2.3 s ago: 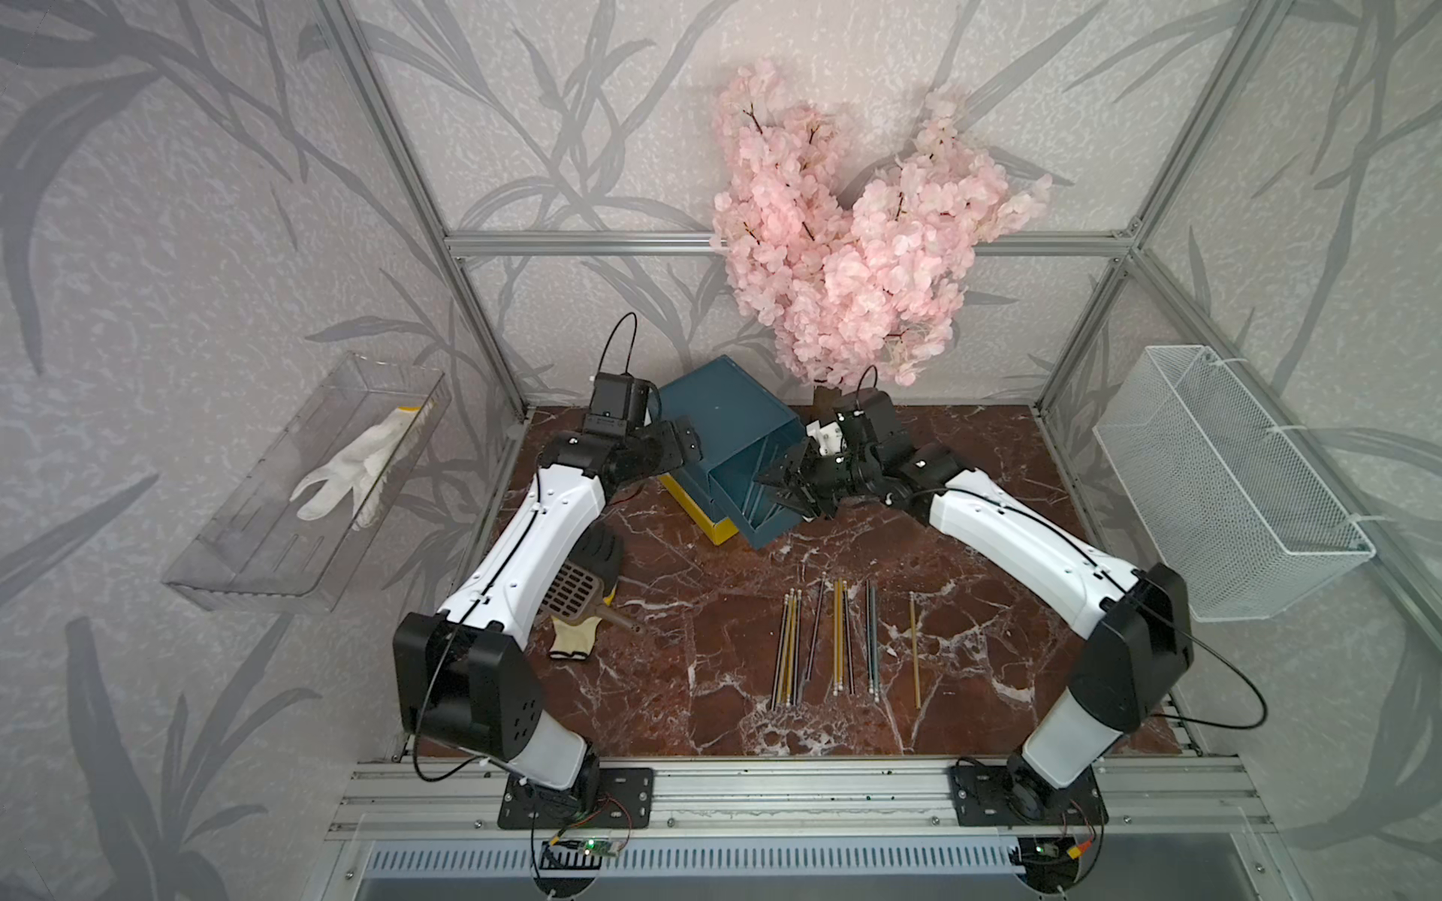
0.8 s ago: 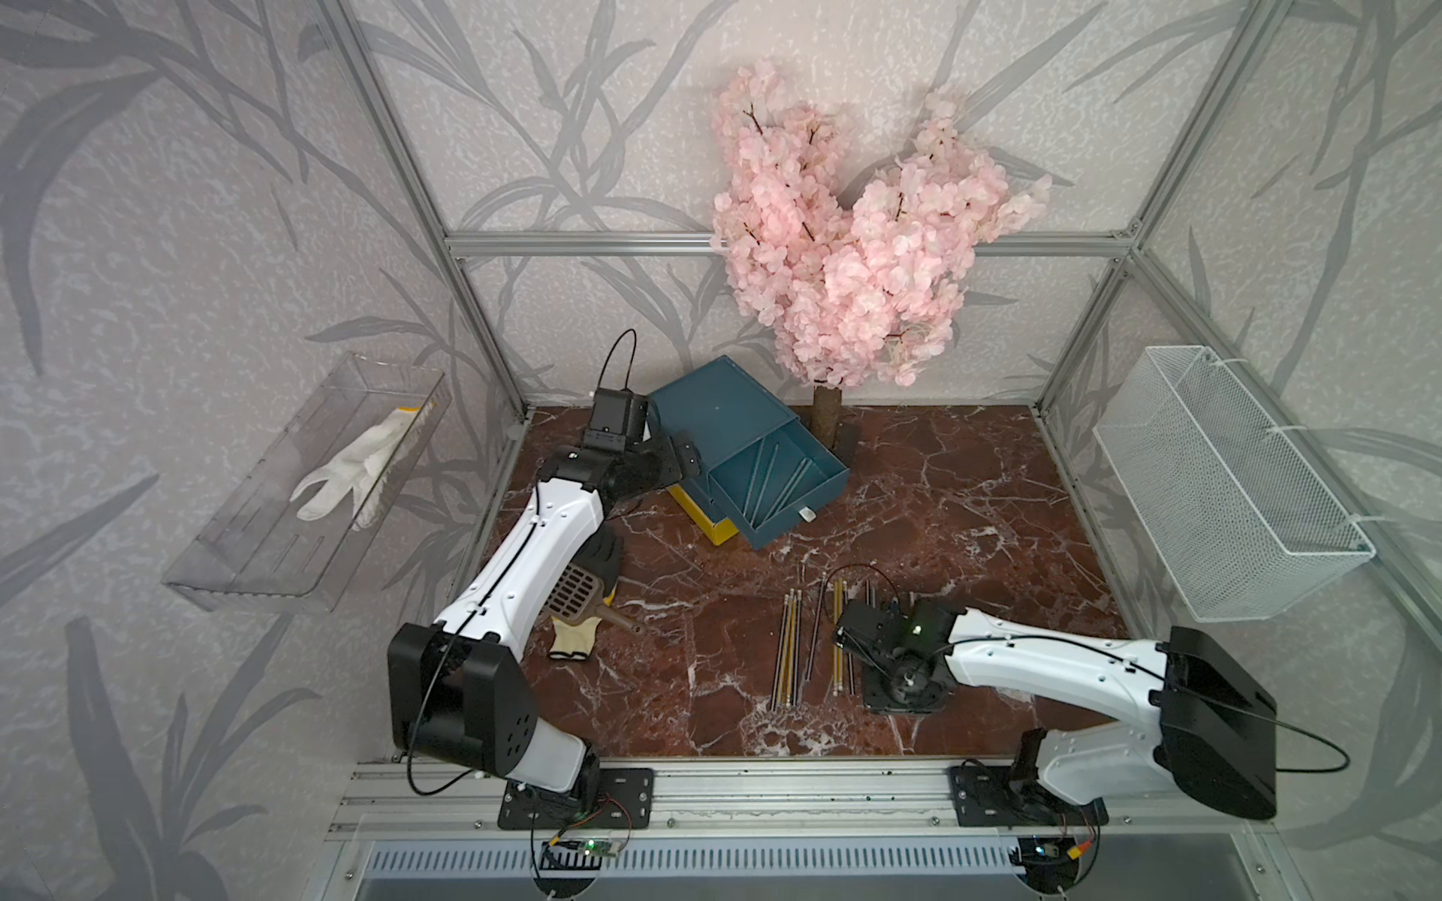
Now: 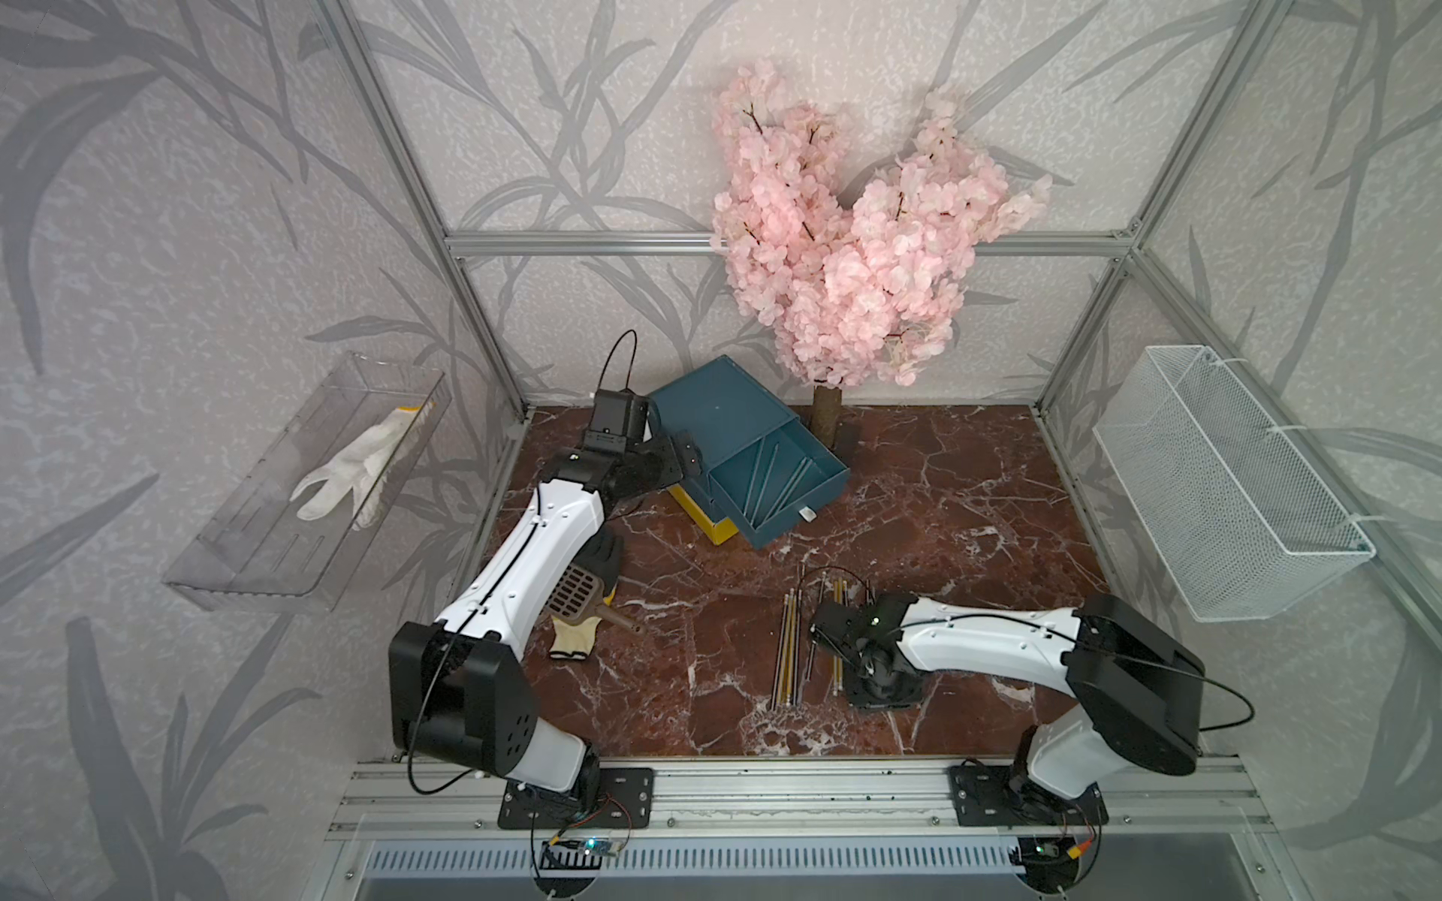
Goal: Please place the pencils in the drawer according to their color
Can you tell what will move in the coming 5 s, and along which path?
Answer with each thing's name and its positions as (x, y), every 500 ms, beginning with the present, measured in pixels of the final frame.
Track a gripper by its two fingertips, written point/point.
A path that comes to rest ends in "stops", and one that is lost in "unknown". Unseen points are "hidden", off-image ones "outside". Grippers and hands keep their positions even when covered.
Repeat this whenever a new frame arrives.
green pencil: (874, 637) (874, 637) (874, 637) (871, 632) (865, 599) (836, 538) (784, 491) (771, 472) stops
robot's right gripper: (870, 703)/(887, 703) (878, 693)/(890, 693) (880, 692)/(884, 692) (896, 703)/(901, 703) (897, 681)/(901, 682) (816, 579)/(820, 581) (761, 519)/(764, 522) (751, 484)/(753, 488) (745, 484)/(753, 496) (752, 458)/(769, 478) (788, 465)/(809, 481)

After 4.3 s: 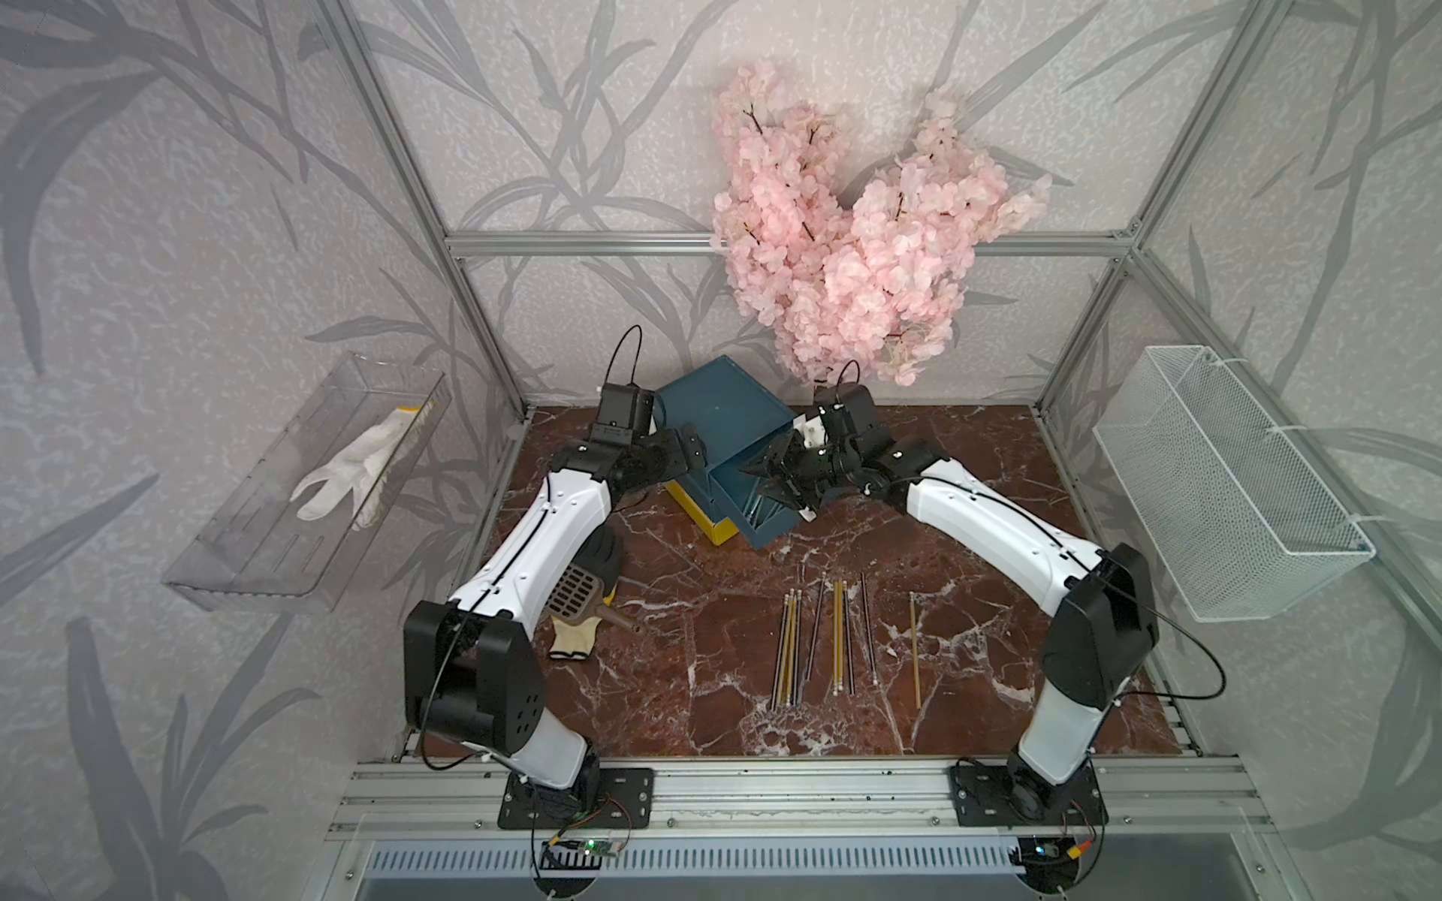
teal drawer with green pencils: (777, 482) (777, 482) (777, 482) (770, 474) (741, 450) (725, 435) stops
robot's left gripper: (652, 468)/(703, 447) (651, 467)/(702, 446) (637, 438)/(688, 415) stops
robot's right gripper: (742, 467)/(757, 487) (774, 443)/(794, 460) (827, 517)/(842, 530) (803, 511)/(804, 512) (767, 478)/(768, 479) (751, 469)/(752, 470) (776, 494)/(787, 514) (766, 481)/(771, 501) (760, 474)/(763, 488) stops

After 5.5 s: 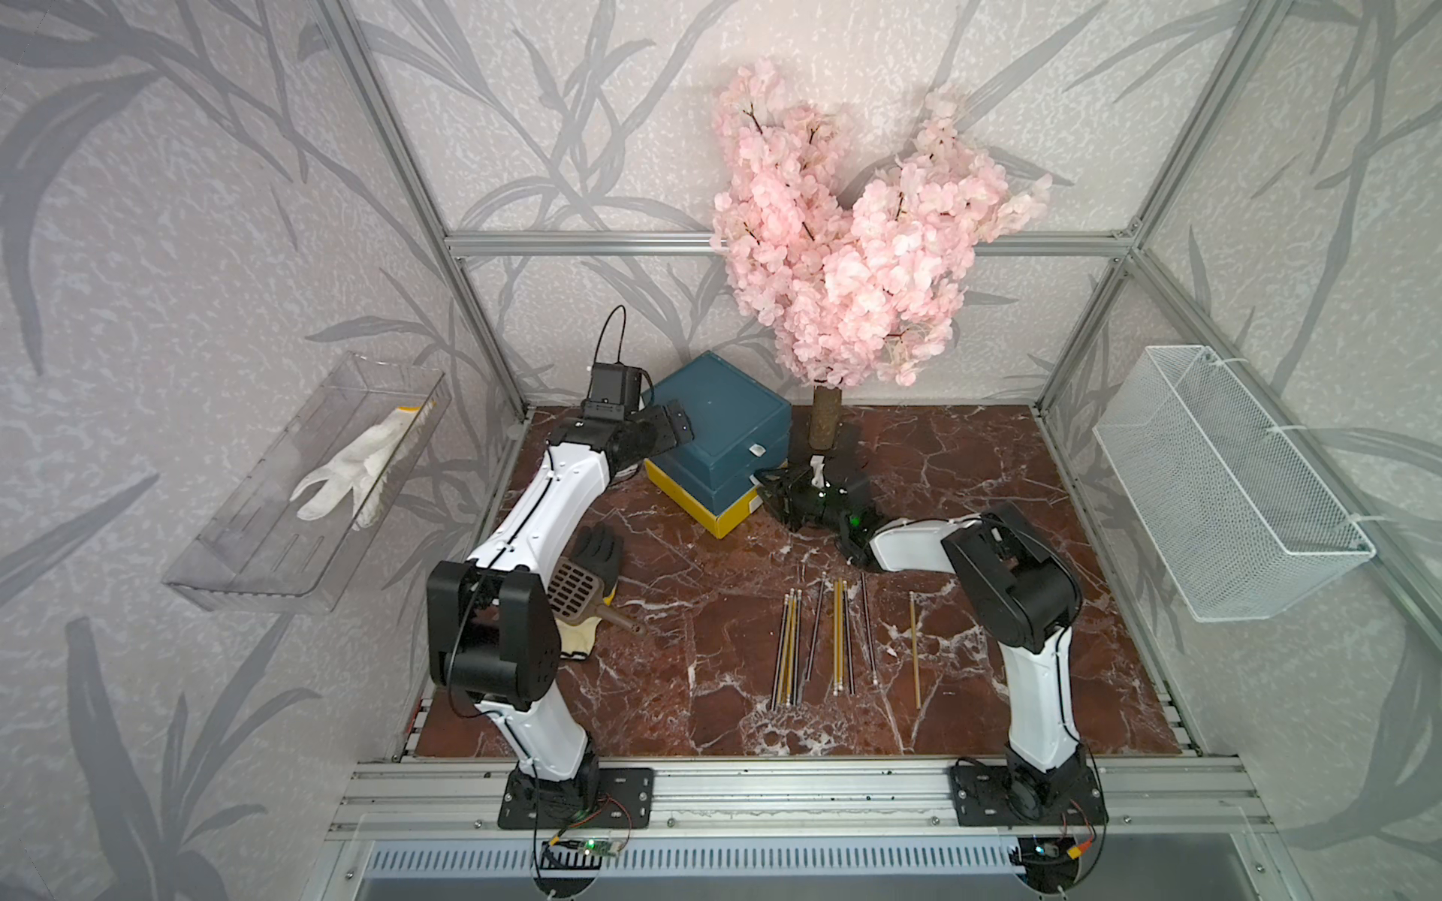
teal drawer: (723, 457) (732, 465) (741, 473) (762, 489) stops
robot's right gripper: (756, 472)/(758, 488) (754, 476)/(754, 477) (770, 494)/(770, 495) (789, 516)/(789, 517) (799, 513)/(803, 533) (827, 550)/(844, 568) (828, 604)/(848, 609) (811, 618)/(827, 620) (812, 630)/(824, 631) stops

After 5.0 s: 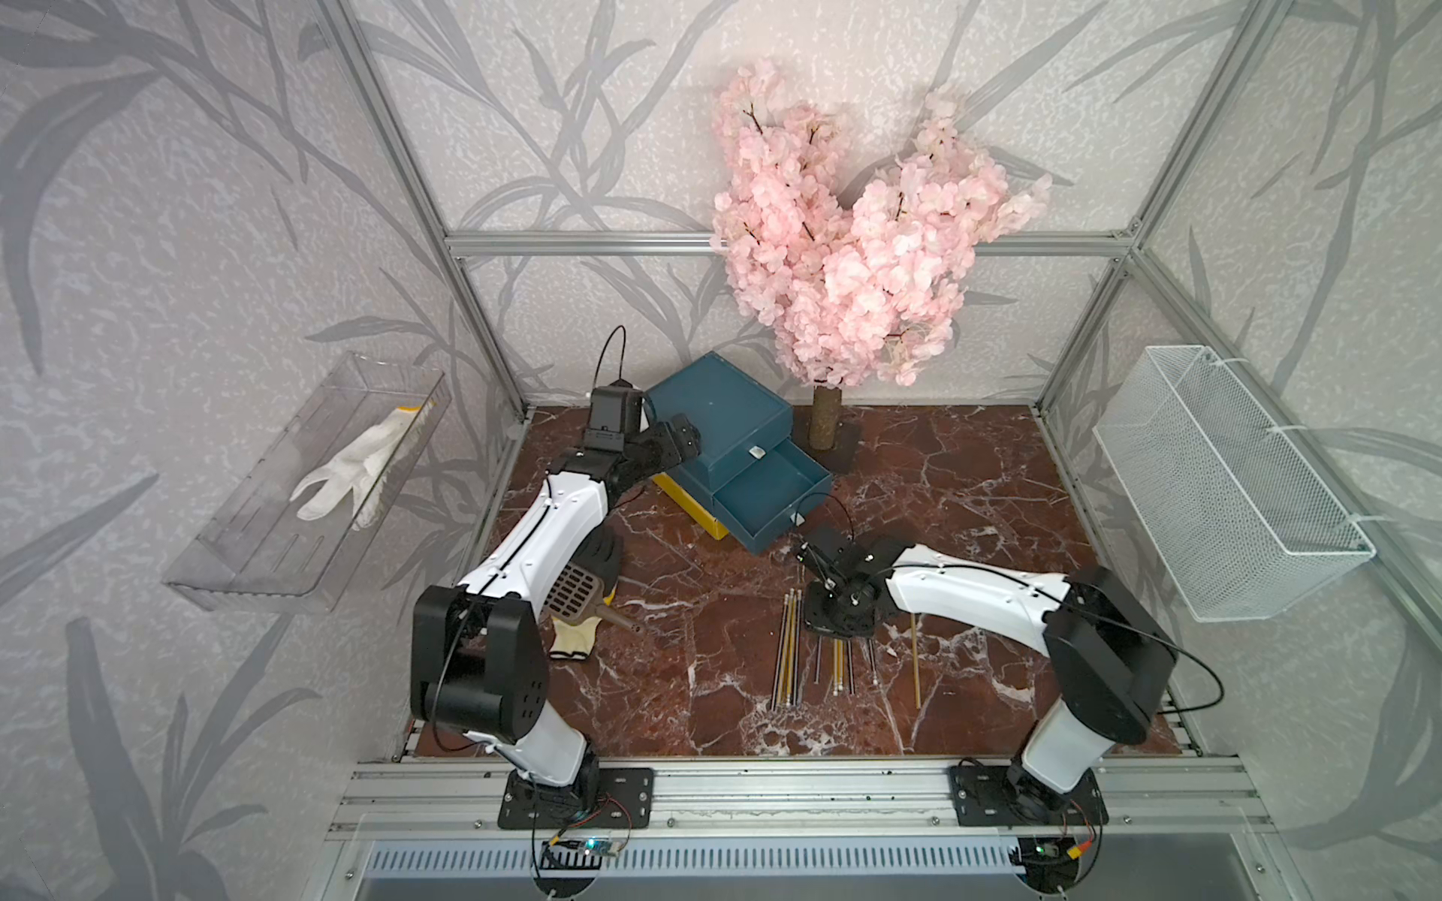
dark blue pencil: (820, 628) (827, 565) (786, 493) stops
robot's right gripper: (819, 629)/(823, 629) (824, 563)/(828, 565) (784, 482)/(787, 485) (776, 470)/(778, 472) (764, 489)/(767, 491) (762, 482)/(781, 493) (843, 568)/(866, 575) (865, 631)/(884, 632) (864, 641)/(880, 640) stops

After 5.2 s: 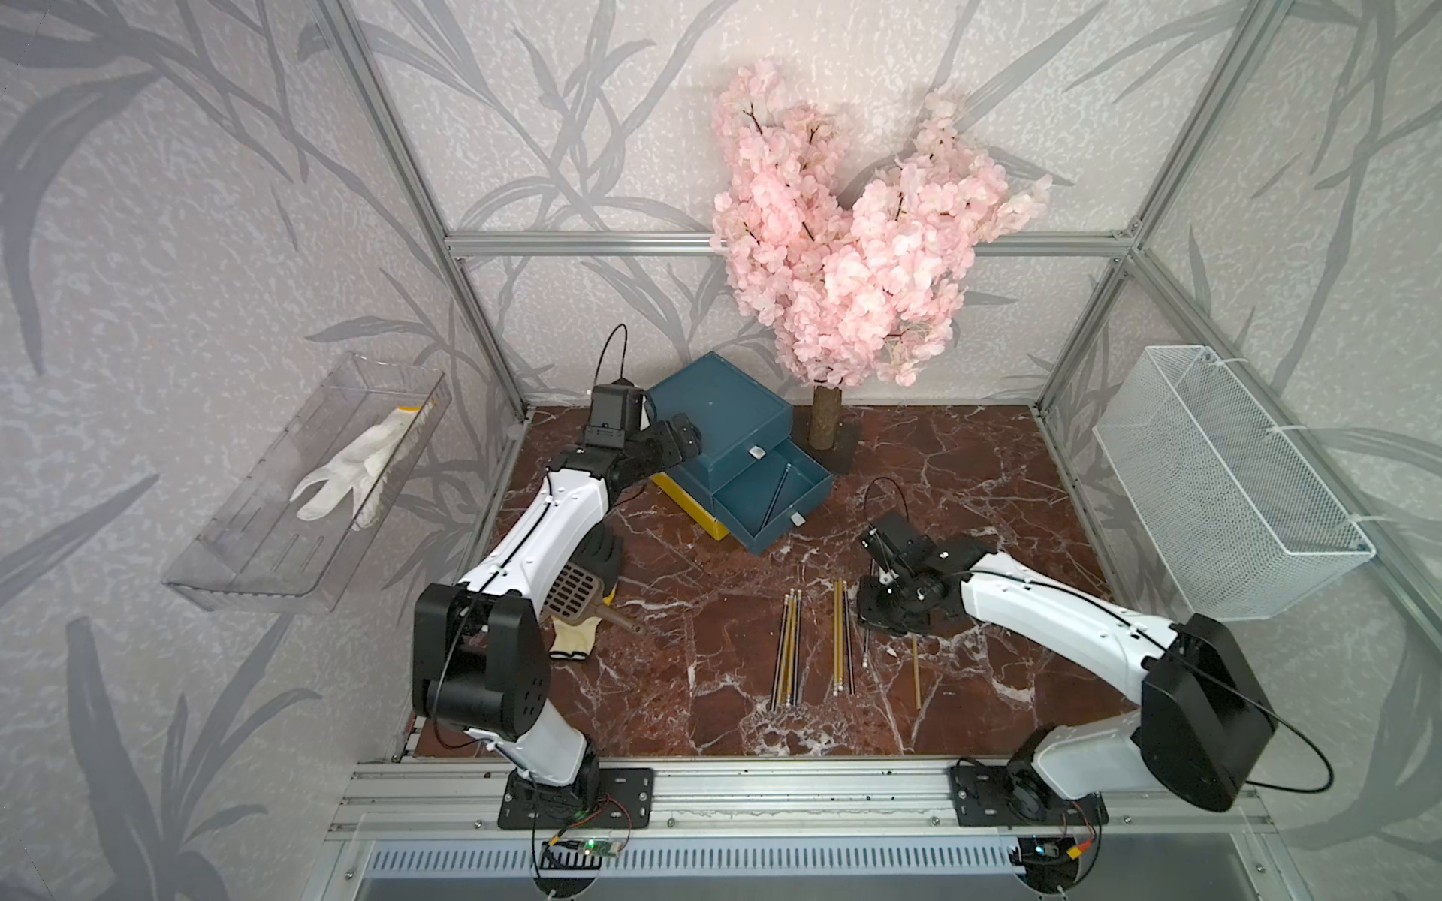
dark blue pencil: (861, 613) (802, 523) (777, 480) (773, 482) (763, 494) stops
robot's right gripper: (865, 623)/(869, 624) (793, 528)/(796, 530) (770, 480)/(773, 482) (771, 486)/(774, 488) (756, 492)/(770, 501) (774, 490)/(792, 500) (841, 588)/(862, 595) (852, 628)/(873, 631) (849, 636)/(868, 637) (846, 641)/(862, 641) (851, 641)/(856, 641)

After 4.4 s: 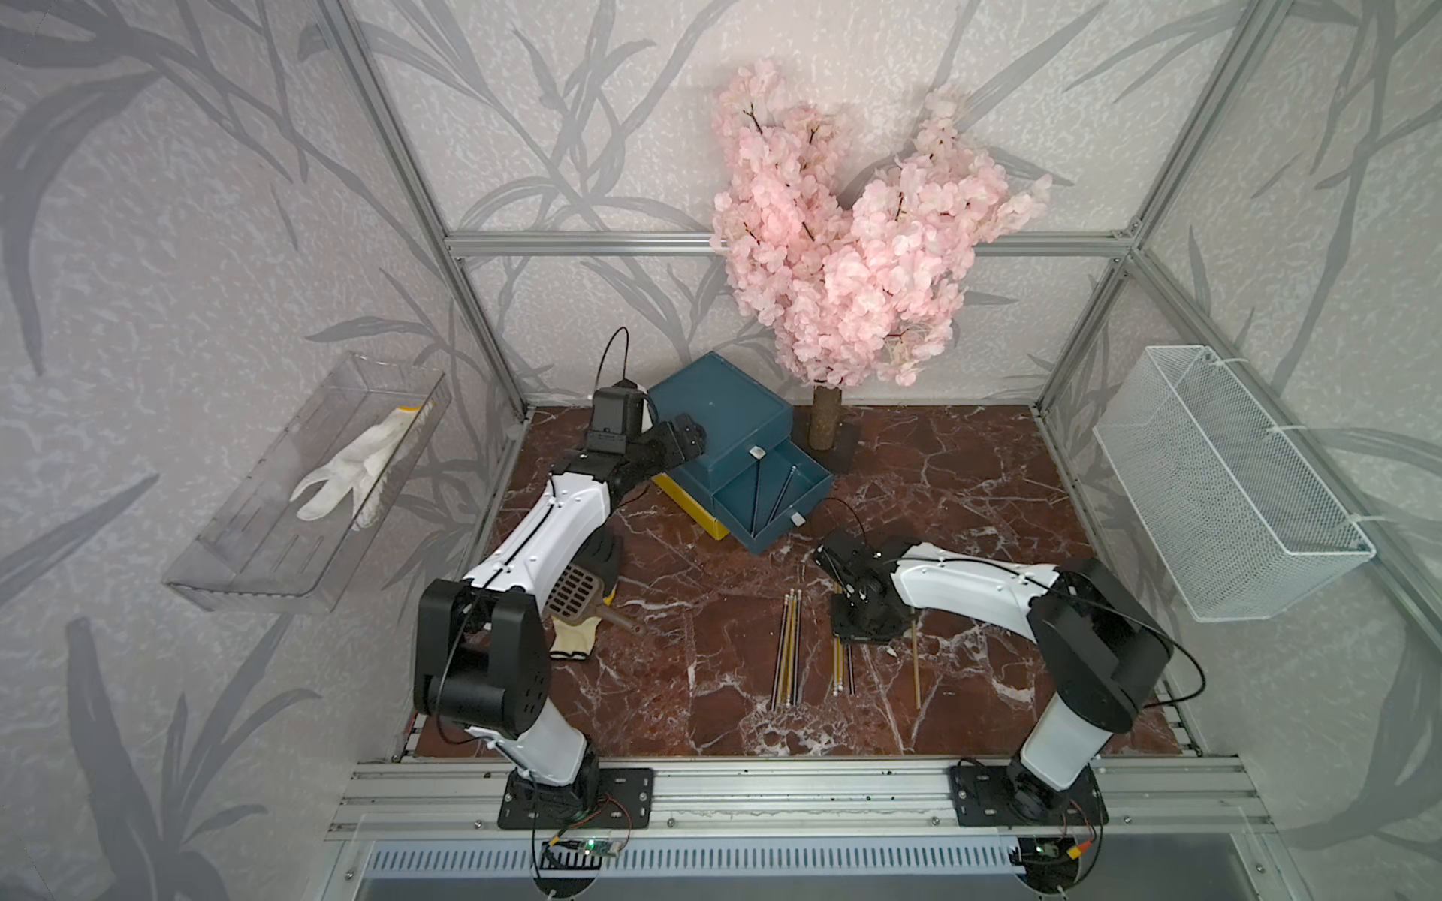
dark blue pencil: (849, 642) (854, 642) (863, 640) (852, 595) (791, 498) (787, 491) (784, 488) (781, 497) stops
robot's right gripper: (846, 639)/(863, 639) (851, 641)/(857, 641) (861, 643)/(865, 644) (847, 597)/(851, 599) (785, 500)/(788, 502) (778, 466)/(781, 468) (773, 488)/(776, 490) (766, 488)/(781, 495) (787, 538)/(805, 544) (799, 629)/(818, 632) (798, 638)/(814, 641)

